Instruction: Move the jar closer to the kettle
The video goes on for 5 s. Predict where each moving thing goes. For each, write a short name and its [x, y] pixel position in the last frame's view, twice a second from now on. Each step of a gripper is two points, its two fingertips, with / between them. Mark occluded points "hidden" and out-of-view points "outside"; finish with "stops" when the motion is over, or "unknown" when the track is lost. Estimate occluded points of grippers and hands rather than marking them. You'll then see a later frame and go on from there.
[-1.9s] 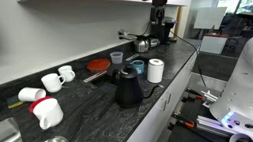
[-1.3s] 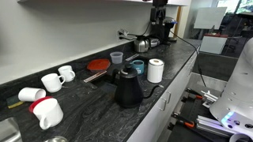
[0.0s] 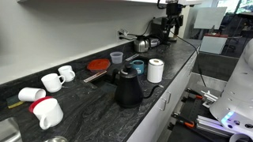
gripper: [176, 35]/[166, 38] [177, 40]/[167, 43] [177, 41]/[167, 44] [179, 47]/[165, 49] [180, 47]/[166, 49] [180, 49]/[166, 50] [181, 53]/[166, 53] [181, 53]/[166, 53] [180, 56]/[166, 53] [176, 59]/[163, 55] [176, 59]/[163, 55]

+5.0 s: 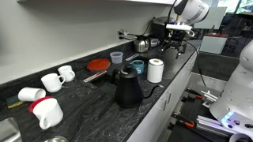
white cylindrical jar: [155, 71] [155, 71] [155, 71] [155, 71] [155, 71] [155, 71] [154, 70] [155, 70] [158, 69] [160, 68] [158, 67]
gripper: [176, 59]/[163, 55] [171, 59]/[160, 55] [173, 66]/[162, 63] [171, 67]/[161, 63] [169, 71]/[159, 67] [165, 68]/[158, 66] [161, 69]/[159, 68] [161, 68]/[159, 67] [165, 70]/[163, 69] [165, 65]/[162, 64] [162, 64]/[159, 63]

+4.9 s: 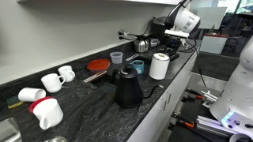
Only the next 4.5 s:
white cylindrical jar: [159, 66] [155, 67] [151, 68] [152, 71] [154, 75] [154, 76] [152, 77] stops
gripper: [164, 64]/[161, 63] [158, 62]/[155, 61] [154, 65]/[151, 64] [150, 67]/[147, 66] [154, 70]/[150, 70] [153, 71]/[149, 71] [151, 71]/[148, 72] [152, 69]/[142, 69] [158, 62]/[144, 62] unknown

